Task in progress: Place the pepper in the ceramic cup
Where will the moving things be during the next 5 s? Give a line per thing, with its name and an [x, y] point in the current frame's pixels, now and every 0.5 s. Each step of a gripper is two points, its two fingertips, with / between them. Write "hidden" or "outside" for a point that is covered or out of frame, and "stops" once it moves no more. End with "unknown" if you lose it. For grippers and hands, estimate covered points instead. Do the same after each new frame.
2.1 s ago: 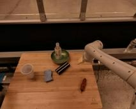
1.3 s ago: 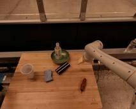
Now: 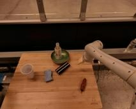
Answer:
dark red pepper: [83, 85] [83, 85] [83, 85] [83, 85] [83, 85] [83, 85] [83, 85] [84, 86] [85, 86] [84, 82] [82, 74]
robot's right gripper: [78, 64]/[90, 64] [77, 64]/[89, 63] [79, 69]/[92, 69] [80, 73]/[93, 74] [80, 74]/[93, 74] [82, 78]/[96, 78] [82, 81]/[96, 83] [81, 83]/[93, 84] [84, 84]/[87, 84] [84, 80]/[85, 80] [83, 70]/[84, 70]

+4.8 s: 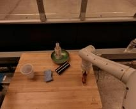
dark red pepper: [84, 78] [79, 68] [73, 63] [69, 62] [65, 62] [62, 60] [59, 57] [55, 54] [51, 53] [47, 53] [42, 52]
robot's right gripper: [84, 75]/[85, 75] [79, 66]/[80, 66] [72, 60]/[73, 60] [63, 58]/[64, 58] [63, 58]/[64, 58] [63, 58]/[64, 57] [59, 54]/[59, 53] [54, 51]/[54, 51] [48, 51]/[48, 50] [42, 51]/[43, 51] [39, 49]/[40, 49]

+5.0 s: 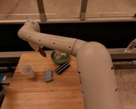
dark red pepper: [42, 52] [41, 51] [41, 52] [33, 55] [29, 56] [27, 58] [26, 60] [24, 63] [25, 64] [25, 65] [26, 66]
robot's right gripper: [39, 49]/[40, 49] [38, 48]/[39, 48] [38, 49]/[39, 48] [30, 52]/[30, 51] [25, 53]/[26, 52] [22, 55]/[23, 54] [21, 57]/[21, 57] [20, 60]/[21, 60] [20, 63]/[23, 61] [17, 66]/[26, 59] [17, 68]/[28, 59]

